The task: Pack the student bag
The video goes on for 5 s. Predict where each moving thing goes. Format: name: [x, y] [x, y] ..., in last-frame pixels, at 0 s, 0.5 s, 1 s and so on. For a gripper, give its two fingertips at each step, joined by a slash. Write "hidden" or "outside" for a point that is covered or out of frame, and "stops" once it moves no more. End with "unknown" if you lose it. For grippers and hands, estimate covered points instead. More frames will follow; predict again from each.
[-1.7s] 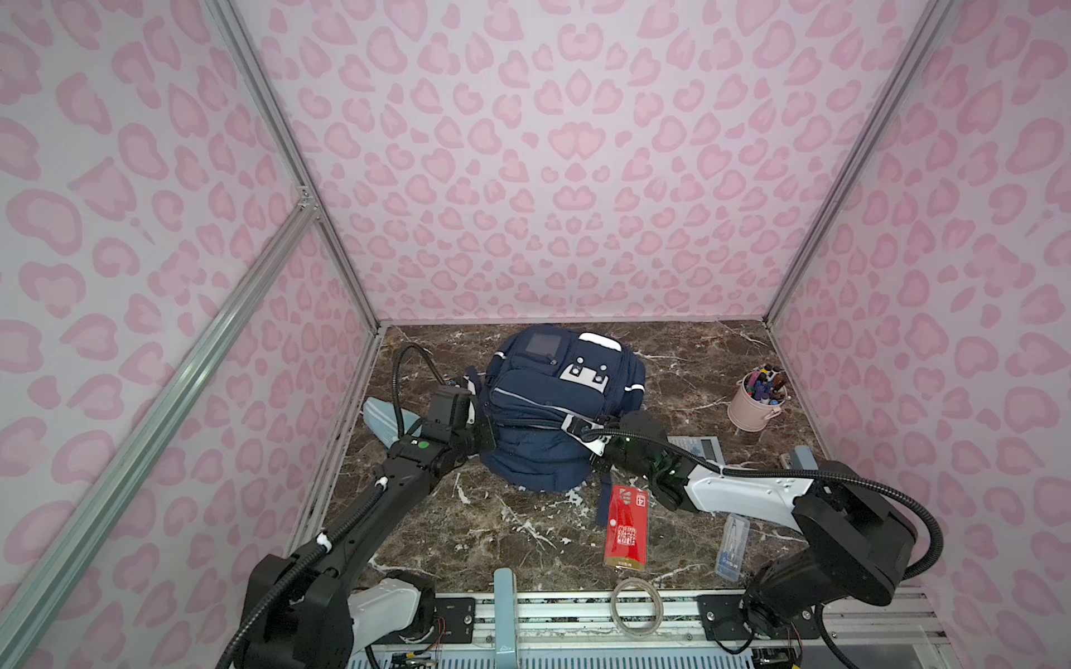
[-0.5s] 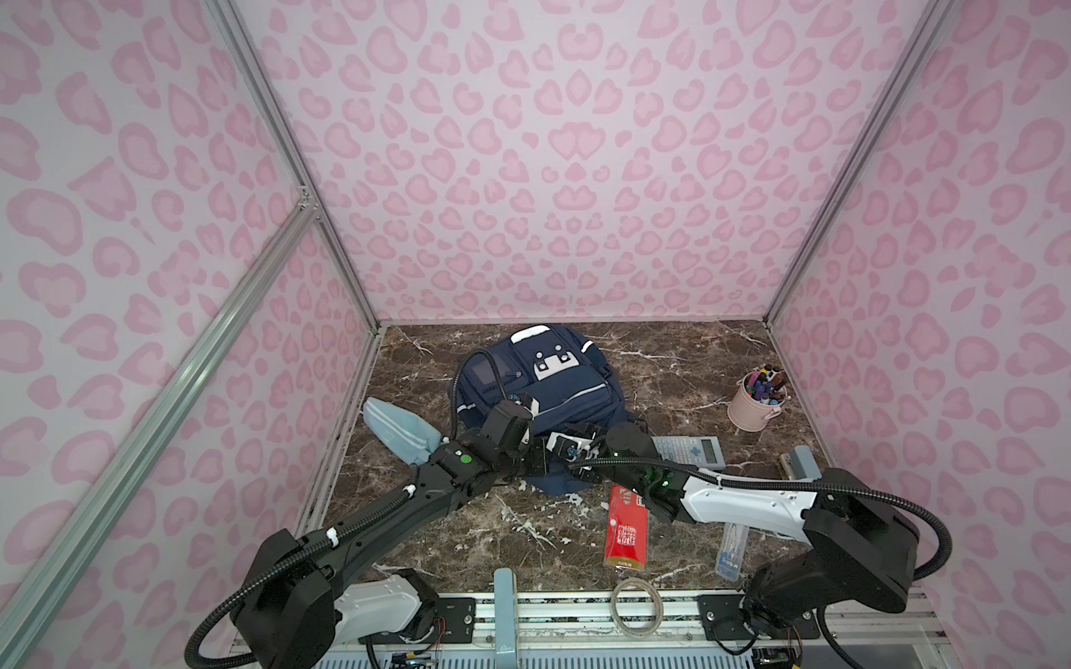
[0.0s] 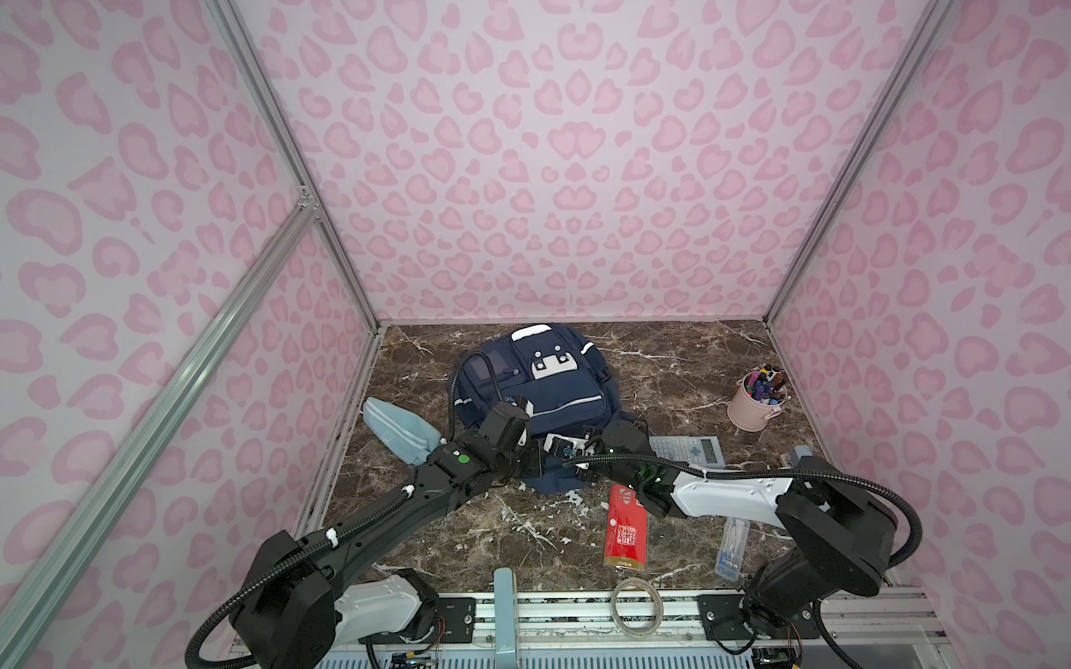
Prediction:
light blue pencil pouch: [402, 430] [402, 430] [401, 430] [399, 430] [398, 430] [408, 433] [418, 453] [421, 457] [484, 435] [560, 416] [633, 405]
robot's left gripper: [543, 455]/[544, 455] [498, 434]/[500, 434] [499, 423]/[501, 423] [458, 432]/[498, 418] [411, 444]/[435, 430] [438, 459]/[438, 459] [464, 478]/[464, 477] [445, 468]/[446, 467] [452, 459]/[487, 450] [518, 436]/[558, 442] [563, 401]/[597, 415]
robot's right gripper: [558, 442]/[558, 441] [575, 444]/[575, 443] [592, 428]/[592, 427] [576, 437]/[599, 400] [520, 444]/[548, 411] [503, 465]/[527, 437] [454, 467]/[480, 448] [441, 472]/[451, 465] [489, 465]/[489, 465] [633, 410]/[634, 410] [696, 419]/[696, 419]

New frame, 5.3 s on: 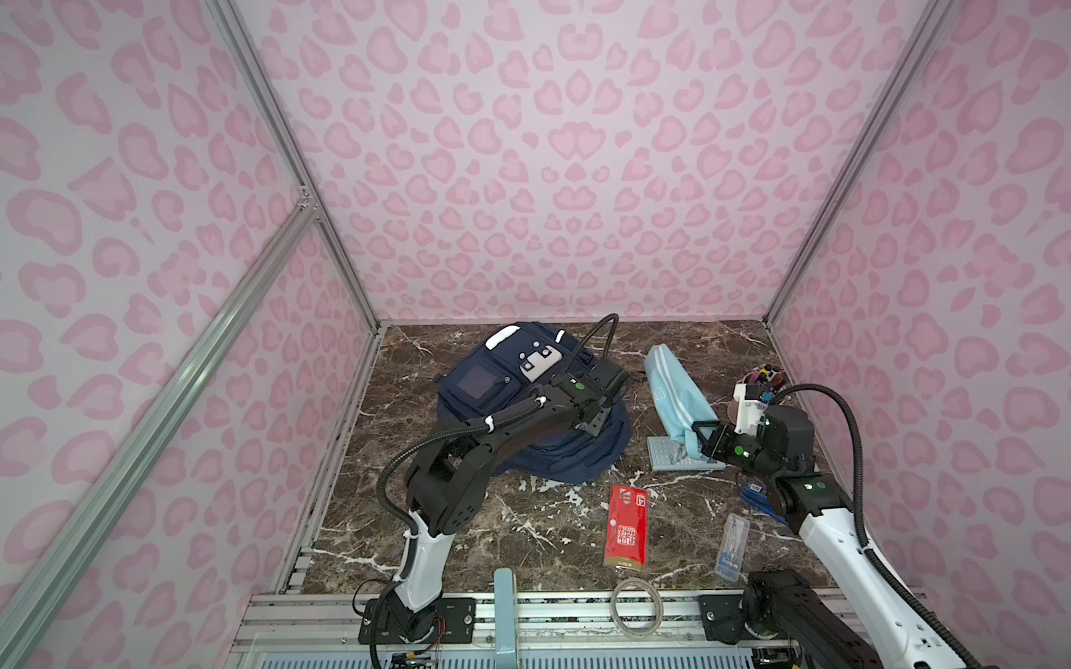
light blue pencil pouch: [678, 398] [650, 405] [584, 413] hidden hidden hidden hidden hidden hidden hidden hidden
flat red box: [627, 525] [627, 525] [627, 525] [627, 525] [627, 525] [627, 525] [627, 525] [627, 526] [637, 519] [642, 509] [665, 473]
robot's left gripper: [569, 402]/[591, 414] [559, 374]/[561, 375] [554, 360]/[556, 360] [548, 358]/[550, 358] [540, 369]/[543, 370] [506, 396]/[548, 396] [565, 490]/[589, 492] [607, 516]/[614, 517] [612, 515]/[615, 515] [611, 514]/[614, 514] [586, 444]/[618, 454]
robot's right gripper: [692, 424]/[693, 424] [664, 431]/[664, 431] [578, 420]/[578, 420] [518, 396]/[524, 398] [552, 409]/[580, 415] [641, 428]/[675, 432] [652, 492]/[685, 500] [642, 516]/[667, 524] [625, 508]/[644, 515] [633, 515]/[634, 515] [664, 468]/[666, 469]

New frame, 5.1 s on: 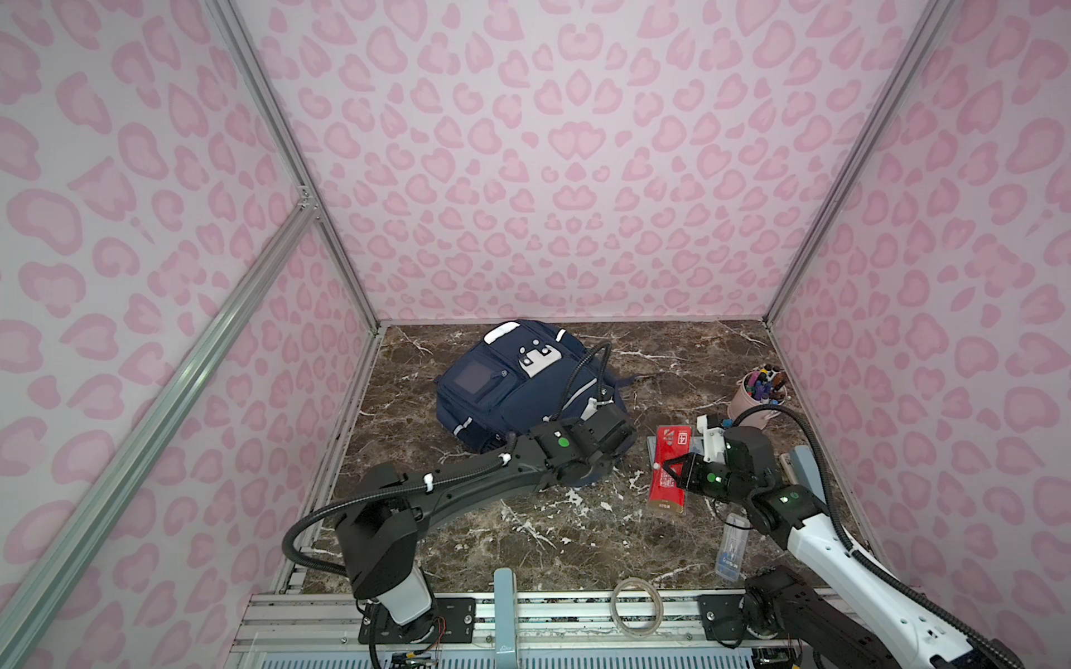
flat red box: [671, 465] [658, 455] [597, 415] hidden hidden hidden hidden hidden hidden hidden hidden
clear plastic case: [733, 545] [733, 545] [733, 545] [733, 545] [733, 545] [733, 545] [733, 545] [733, 545] [733, 545] [717, 540] [692, 524]
robot's left gripper: [576, 433]/[607, 444] [570, 412]/[570, 412] [548, 379]/[550, 380] [542, 373]/[544, 374] [540, 377]/[542, 378] [545, 396]/[556, 398] [541, 409]/[578, 417] [578, 454]/[614, 470] [580, 455]/[615, 470] [576, 455]/[611, 469] [562, 432]/[600, 444]
robot's right gripper: [662, 465]/[663, 465] [648, 455]/[649, 456] [590, 413]/[591, 413] [529, 379]/[531, 379] [533, 384]/[548, 391] [574, 414]/[598, 418] [648, 441]/[692, 444] [690, 504]/[735, 522] [703, 519]/[743, 548] [688, 525]/[721, 543] [690, 530]/[703, 535]

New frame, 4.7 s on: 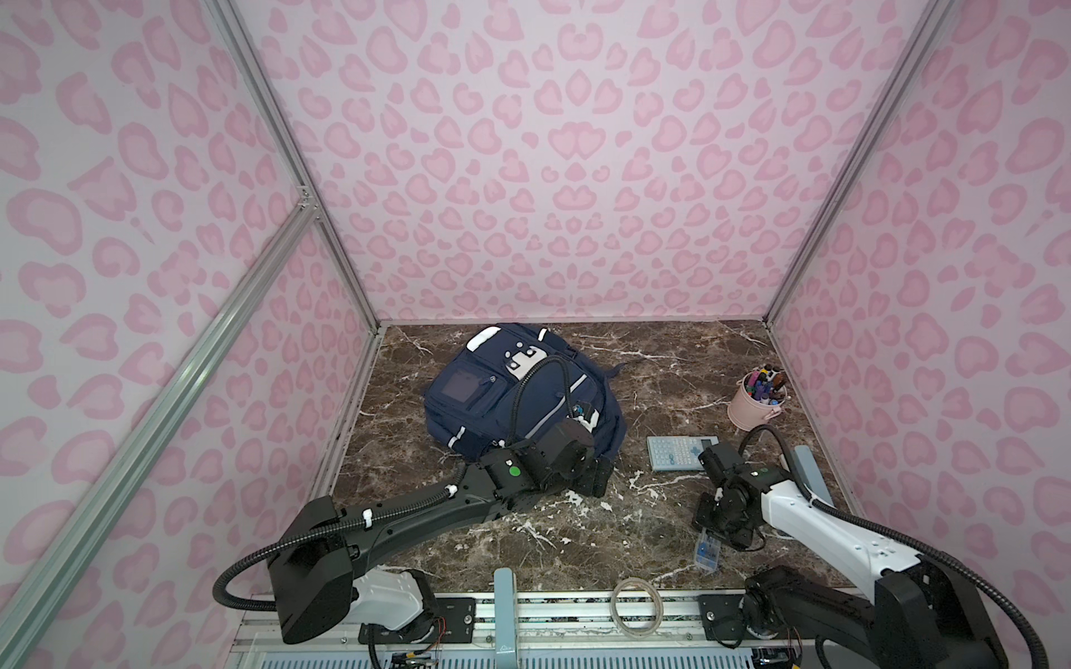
clear plastic case: [710, 537] [681, 515] [653, 468] hidden hidden hidden hidden hidden hidden hidden hidden
robot's left gripper: [577, 453]/[611, 466] [567, 417]/[603, 432] [561, 399]/[583, 410] [554, 374]/[556, 375] [543, 363]/[545, 363] [548, 369]/[550, 370] [535, 379]/[572, 375] [469, 426]/[486, 412] [481, 429]/[491, 418] [498, 423]/[499, 422] [499, 426]/[500, 425]
robot's right gripper: [693, 531]/[716, 542] [670, 508]/[685, 513] [642, 459]/[656, 463] [602, 416]/[614, 419] [533, 384]/[545, 388] [550, 391]/[569, 399] [583, 442]/[617, 441] [517, 473]/[546, 460] [497, 459]/[519, 452] [502, 444]/[519, 440] [504, 435]/[525, 432]

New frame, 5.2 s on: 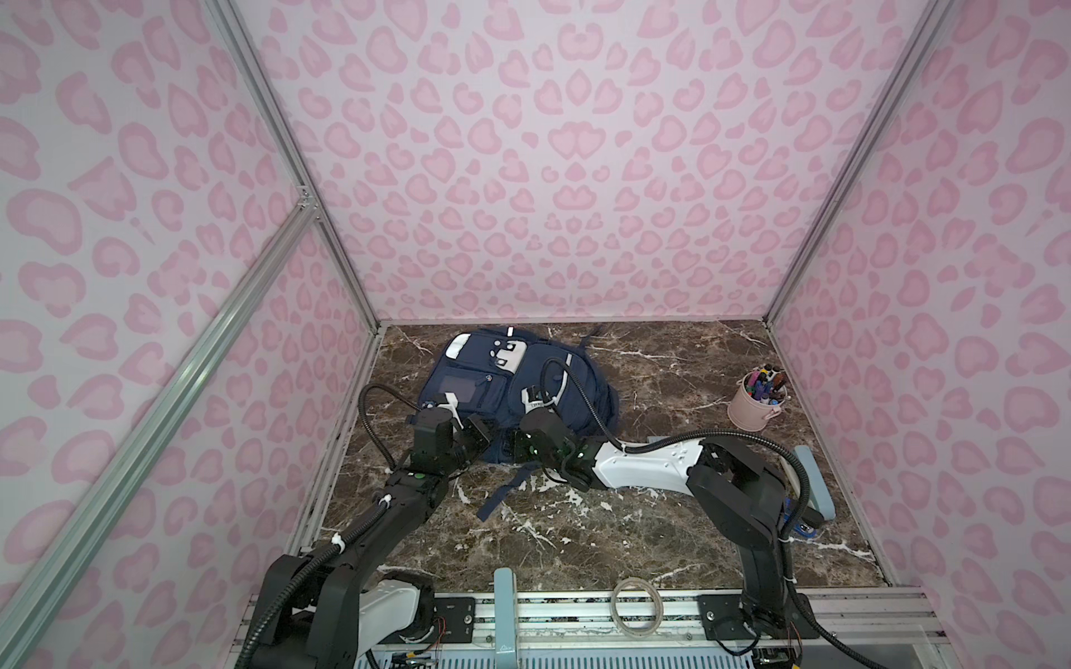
navy blue backpack: [517, 396] [517, 400] [516, 402] [517, 404] [519, 405] [519, 405] [519, 405] [527, 408] [536, 413] stops
robot's left gripper: [496, 423]/[497, 423] [497, 429]/[497, 428] [500, 435]/[501, 435] [502, 437]/[503, 436] [502, 438]/[503, 437] [504, 439]/[505, 438] [503, 439]/[504, 438] [507, 441]/[508, 440] [518, 442]/[519, 442] stops
robot's right gripper: [510, 431]/[521, 430] [515, 437]/[518, 437] [532, 447]/[535, 446] [544, 458]/[552, 455] [522, 459]/[538, 452] [513, 471]/[538, 459] [520, 453]/[531, 450] [536, 454]/[537, 454] [561, 454]/[562, 454] [545, 466]/[545, 466] [573, 456]/[573, 456]

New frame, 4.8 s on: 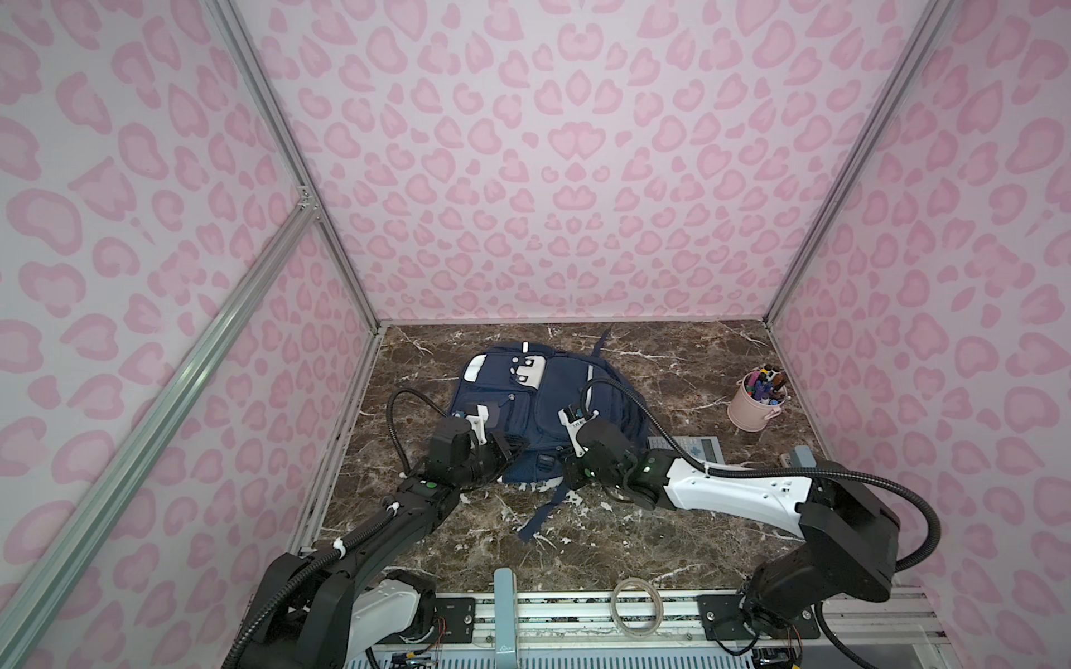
navy blue backpack: [544, 413] [540, 413] [521, 405] [524, 407] [524, 411] [526, 418] [527, 421] [528, 421] [529, 420] [536, 420] [544, 416]
robot's left gripper: [522, 442]/[523, 441] [515, 447]/[516, 446] [493, 432]/[494, 431] [502, 454]/[525, 440] [549, 455]/[558, 450] [520, 461]/[523, 460] [459, 434]/[477, 422] [516, 476]/[537, 461] [530, 455]/[531, 454] [503, 461]/[504, 460] [482, 443]/[489, 439]
robot's right gripper: [563, 457]/[564, 456] [589, 467]/[590, 467] [600, 447]/[601, 447] [587, 465]/[588, 464] [585, 467]/[585, 467] [619, 435]/[620, 435] [587, 469]/[587, 469] [560, 477]/[560, 476] [567, 470]/[568, 469] [608, 429]/[608, 429] [622, 434]/[641, 430]

